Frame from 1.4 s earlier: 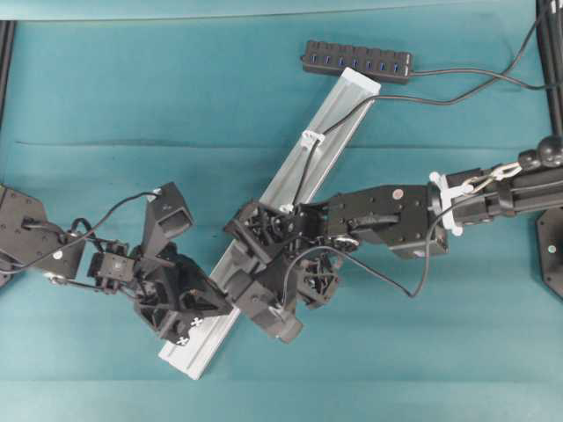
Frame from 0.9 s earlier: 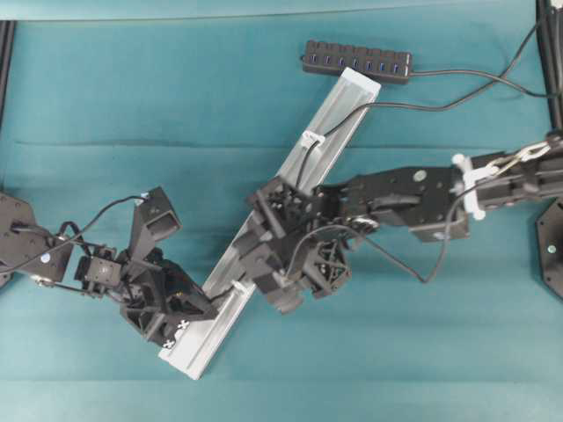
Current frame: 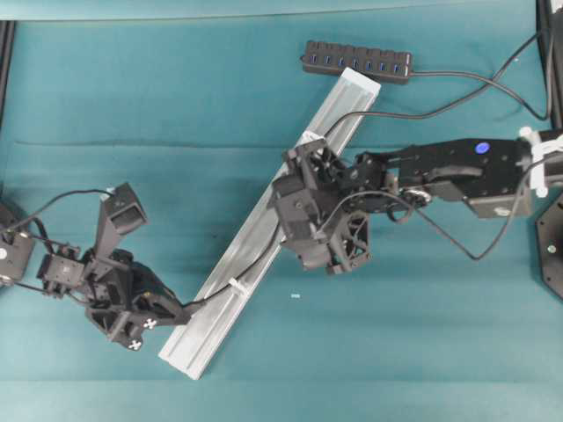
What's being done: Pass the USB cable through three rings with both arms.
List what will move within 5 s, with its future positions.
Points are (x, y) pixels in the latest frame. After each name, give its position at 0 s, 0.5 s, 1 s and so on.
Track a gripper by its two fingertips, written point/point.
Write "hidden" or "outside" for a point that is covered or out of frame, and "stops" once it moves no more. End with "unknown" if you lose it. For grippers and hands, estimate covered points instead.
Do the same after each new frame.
robot's left gripper: (188, 310)/(190, 314) (184, 308)/(186, 312) (184, 308)/(186, 312) (184, 308)/(186, 312) (184, 308)/(186, 312) (184, 308)/(186, 312) (184, 308)/(186, 312) (184, 307)/(186, 313) (188, 289)/(193, 334) (179, 255)/(169, 314) (152, 228)/(131, 297)
robot's right gripper: (285, 247)/(267, 198) (292, 244)/(281, 192) (291, 241)/(286, 187) (289, 242)/(285, 188) (289, 242)/(285, 188) (288, 242)/(284, 188) (288, 244)/(283, 191) (288, 247)/(283, 193) (289, 249)/(283, 193) (305, 226)/(306, 165) (347, 202)/(348, 136)

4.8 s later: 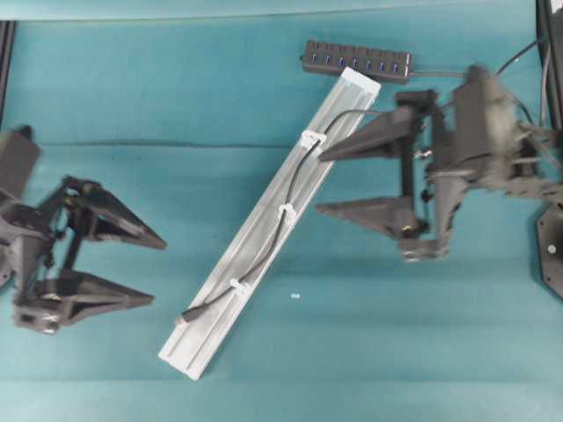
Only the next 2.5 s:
robot's left gripper: (163, 240)/(146, 305) (136, 182)/(121, 251) (95, 142)/(84, 213) (61, 136)/(49, 210) (52, 134)/(39, 208) (47, 130)/(34, 205)
robot's right gripper: (324, 212)/(326, 147) (378, 177)/(380, 117) (433, 157)/(435, 107) (435, 154)/(440, 95) (466, 153)/(468, 91) (478, 154)/(479, 91)

